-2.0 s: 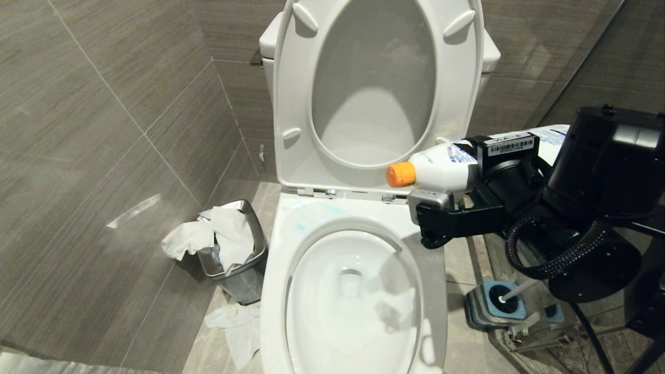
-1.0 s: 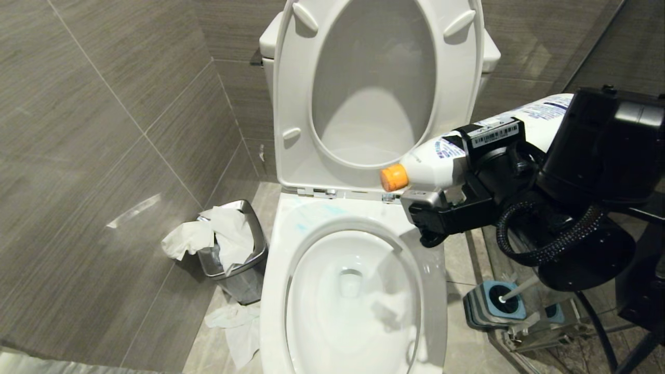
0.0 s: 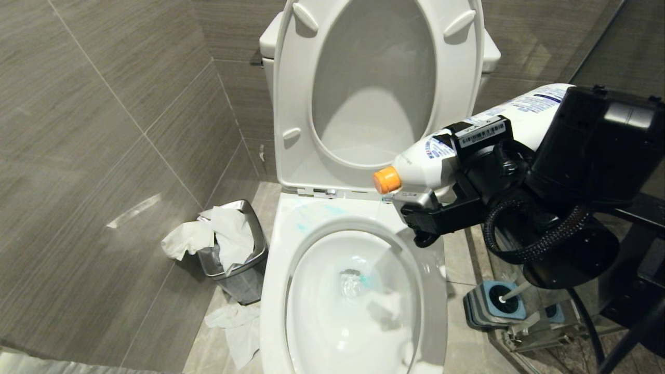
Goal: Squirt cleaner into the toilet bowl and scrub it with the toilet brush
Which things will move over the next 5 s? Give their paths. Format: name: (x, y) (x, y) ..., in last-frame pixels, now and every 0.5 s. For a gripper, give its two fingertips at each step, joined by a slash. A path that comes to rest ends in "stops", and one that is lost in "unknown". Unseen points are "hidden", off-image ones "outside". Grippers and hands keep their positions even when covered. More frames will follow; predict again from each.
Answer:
white cleaner bottle with orange cap: (486, 138) (485, 134) (488, 139) (501, 141) (552, 113) (611, 84) (641, 74) (652, 69) (618, 81) (593, 94) (573, 133)
robot's right gripper: (467, 155)/(460, 125) (465, 152)/(456, 122) (466, 152)/(467, 119) (482, 149)/(501, 115) (526, 111)/(564, 80) (599, 78)/(646, 47) (632, 74)/outside (637, 66)/outside (584, 85)/(624, 68) (582, 87)/(616, 83) (556, 129)/(584, 126)

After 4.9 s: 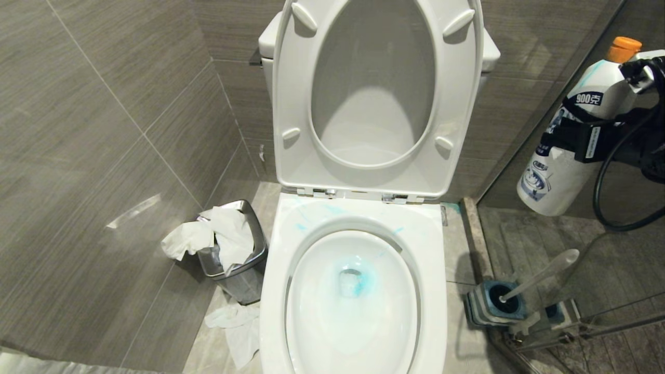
white cleaner bottle with orange cap: (576, 131) (559, 147) (547, 154) (531, 164) (521, 170) (516, 169) (510, 167) (507, 165) (501, 166) (505, 168) hidden
toilet brush with white handle and dark bristles: (530, 283) (530, 283) (530, 283) (530, 283) (530, 283) (531, 282) (541, 276) (554, 270) (569, 264) (591, 257) (609, 253)
robot's right gripper: (559, 128)/(588, 125) (544, 145)/(571, 143) (534, 147)/(560, 145) (520, 159)/(542, 159) (510, 163)/(532, 163) (506, 163)/(526, 163) (502, 162)/(523, 162) (500, 158)/(520, 157) (490, 158)/(510, 157) (481, 151)/(500, 149) (474, 143)/(493, 141)

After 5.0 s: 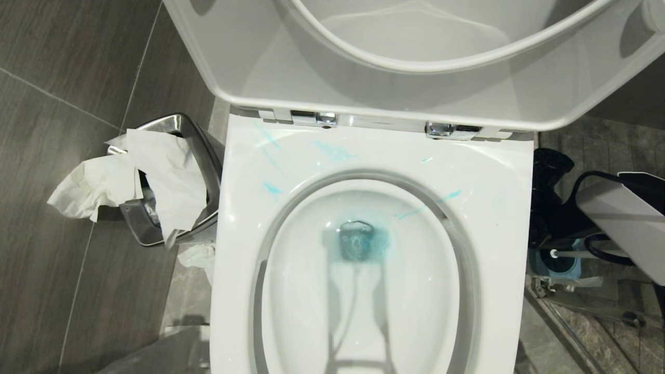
robot's right gripper: (474, 143)/(493, 141) (471, 144)/(490, 141) (468, 151)/(486, 148) (467, 154)/(485, 152) (466, 155)/(484, 153) (463, 156)/(482, 154) (458, 160)/(480, 157) (453, 162)/(485, 159) (453, 178)/(489, 173) (471, 187)/(515, 181) (503, 179)/(556, 173)

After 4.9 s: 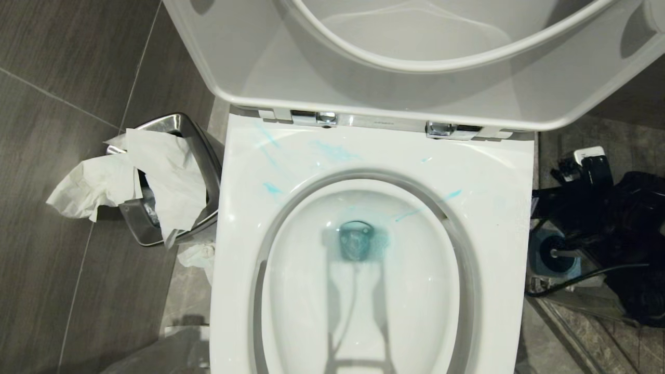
robot's right gripper: (499, 181)/(551, 174) (526, 176)/(587, 168) (570, 166)/(603, 163) (632, 152)/(633, 152) outside outside outside outside outside outside outside

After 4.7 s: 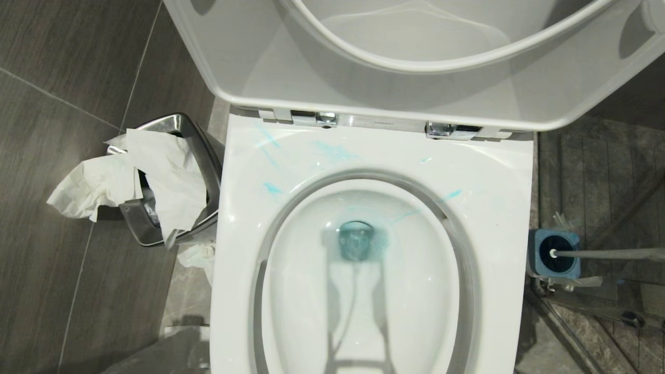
robot's right gripper: outside (661, 333)/outside (642, 321)/outside (631, 300)/outside (612, 272)/outside (606, 253)/outside (601, 242)/(662, 242) (601, 238)/(663, 238) (601, 239)/(662, 239) (600, 236)/(662, 236) (611, 231)/(656, 231)

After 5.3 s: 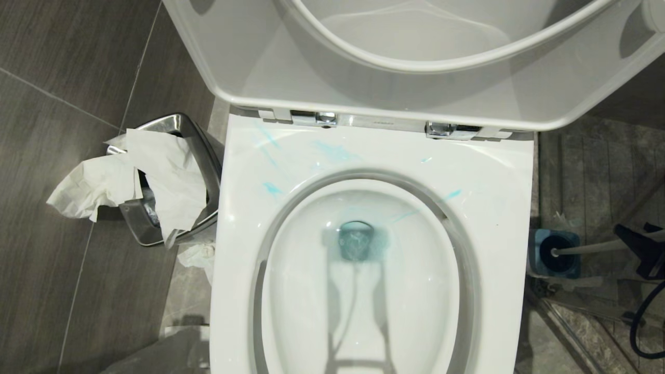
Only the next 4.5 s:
toilet brush with white handle and dark bristles: (610, 245) (612, 245) (613, 244) (616, 243) (622, 229) (629, 215) (639, 200) (650, 190) (654, 191) (658, 190)
robot's right gripper: (620, 231)/(648, 231) (636, 224)/(644, 224) (640, 232)/(648, 232) (662, 230)/outside outside outside outside outside stops

